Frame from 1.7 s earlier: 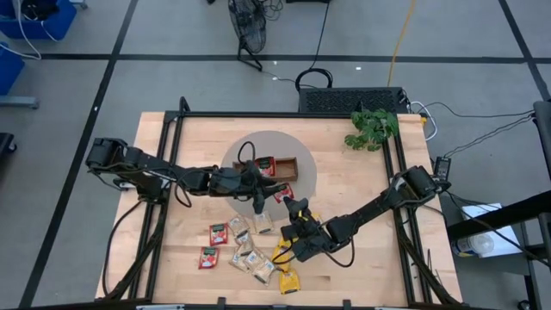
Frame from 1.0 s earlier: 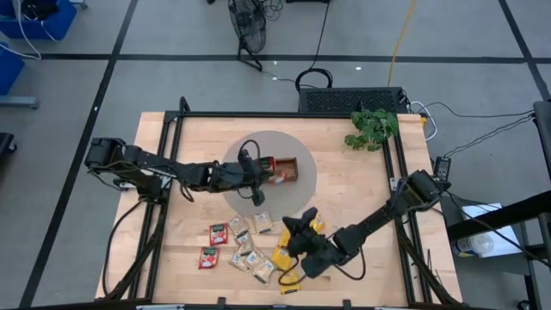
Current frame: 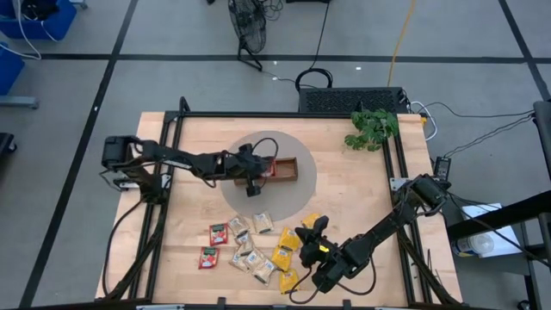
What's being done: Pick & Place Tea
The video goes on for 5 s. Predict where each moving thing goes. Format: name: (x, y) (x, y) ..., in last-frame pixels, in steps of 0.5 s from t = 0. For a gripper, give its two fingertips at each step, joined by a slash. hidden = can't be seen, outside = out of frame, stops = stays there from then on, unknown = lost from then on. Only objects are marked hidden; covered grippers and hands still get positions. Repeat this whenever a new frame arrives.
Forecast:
robot's left gripper: (266, 169)/(266, 169) (266, 169)/(266, 171) (264, 161)/(265, 163) (264, 163)/(265, 165) (263, 159)/(267, 169) (259, 149)/(264, 160) (269, 166)/(269, 171) (266, 167)/(266, 168) (266, 171)/(266, 171) (264, 173)/(264, 173) (264, 175)/(264, 175)
robot's right gripper: (295, 227)/(295, 227) (295, 227)/(295, 227) (295, 227)/(295, 227) (295, 227)/(295, 227) (295, 227)/(295, 227) (300, 223)/(300, 223) (327, 193)/(327, 193) (332, 187)/(332, 187) stops

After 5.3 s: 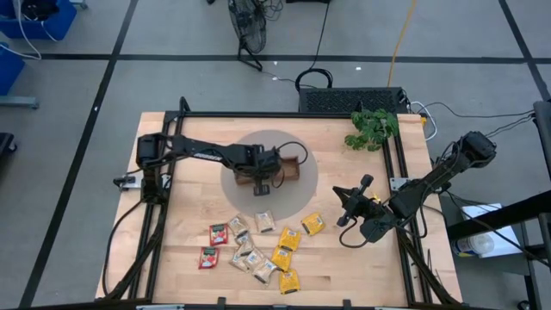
robot's left gripper: (265, 174)/(265, 174) (261, 166)/(261, 166) (260, 163)/(260, 163) (261, 166)/(262, 168) (264, 170)/(264, 173) (265, 157)/(265, 160) (244, 197)/(244, 200) (225, 240)/(226, 244) (218, 231)/(220, 242) (219, 235)/(220, 242) (214, 232)/(214, 233)
robot's right gripper: (332, 186)/(332, 186) (332, 186)/(332, 186) (332, 186)/(332, 186) (332, 186)/(332, 186) (332, 186)/(332, 186) (333, 186)/(333, 186) (332, 191)/(332, 191) (329, 192)/(329, 192) (326, 193)/(326, 193) (322, 203)/(322, 203) (322, 203)/(322, 203)

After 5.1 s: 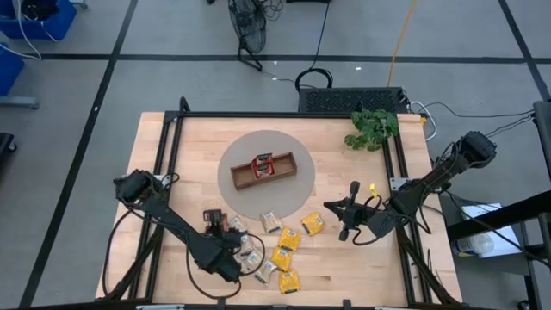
red tea bag: (220, 223) (245, 198) (269, 174) (268, 176) (267, 179) (266, 175) (264, 169) stops
robot's left gripper: (217, 227)/(217, 228) (259, 188)/(259, 189) (267, 178)/(267, 178) (266, 180)/(266, 180) (266, 180)/(266, 180) (265, 194)/(265, 201) (252, 188)/(253, 197) (251, 184)/(251, 193) stops
robot's right gripper: (322, 202)/(322, 202) (312, 186)/(312, 186) (284, 176)/(282, 168) (274, 175)/(272, 169) (271, 180)/(271, 180) (272, 165)/(272, 165) (269, 164)/(269, 164) stops

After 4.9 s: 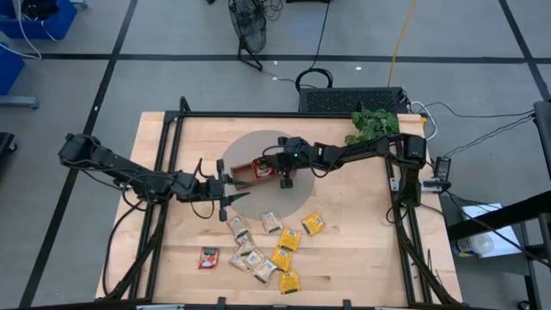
red tea bag: (208, 257) (208, 257) (208, 257) hidden (211, 257) (208, 256) (208, 256) (227, 211) (260, 184) (266, 179) (266, 180)
robot's left gripper: (251, 184)/(252, 193) (251, 184)/(252, 193) (236, 210)/(236, 218) (216, 261)/(217, 269) (204, 259)/(204, 266) (206, 259)/(207, 266) (210, 263)/(210, 264) (230, 215)/(230, 215) (261, 188)/(261, 188) (267, 187)/(267, 187) (267, 188)/(267, 188)
robot's right gripper: (266, 165)/(266, 165) (261, 166)/(262, 159) (266, 185)/(265, 176) (276, 195)/(275, 186) (275, 195)/(274, 186) (275, 192)/(274, 183) (276, 193)/(275, 184) (273, 195)/(272, 186) (276, 198)/(273, 189) (277, 186)/(275, 178) (275, 182)/(273, 175)

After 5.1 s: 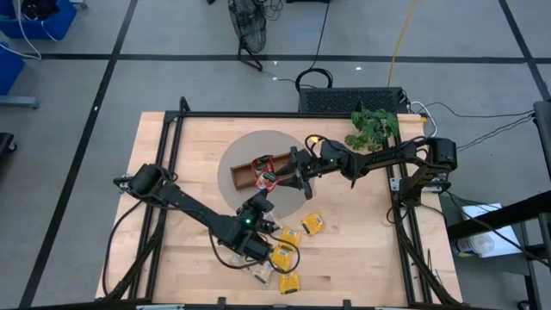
red tea bag: (266, 180) (266, 181) (266, 179) (265, 168) stops
robot's left gripper: (267, 188)/(267, 188) (267, 188)/(267, 188) (269, 192)/(268, 193) (274, 212)/(272, 225) (248, 183)/(248, 199) (237, 175)/(238, 189) stops
robot's right gripper: (275, 182)/(273, 175) (275, 182)/(273, 176) (272, 181)/(272, 181) (272, 166)/(272, 166) (264, 168)/(264, 168) (269, 165)/(269, 165) (269, 168)/(269, 168) (266, 174)/(266, 174) (272, 169)/(272, 169) stops

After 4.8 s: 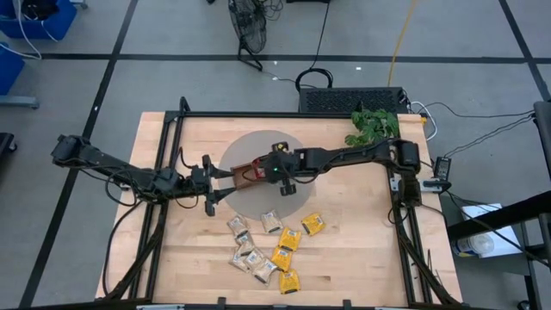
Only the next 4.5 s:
robot's left gripper: (237, 174)/(238, 188) (237, 174)/(238, 188) (237, 174)/(238, 188) (237, 174)/(238, 188) (237, 174)/(238, 188) (237, 174)/(238, 188) (238, 176)/(239, 188) (248, 171)/(254, 181) (261, 170)/(266, 181) (260, 169)/(264, 178)

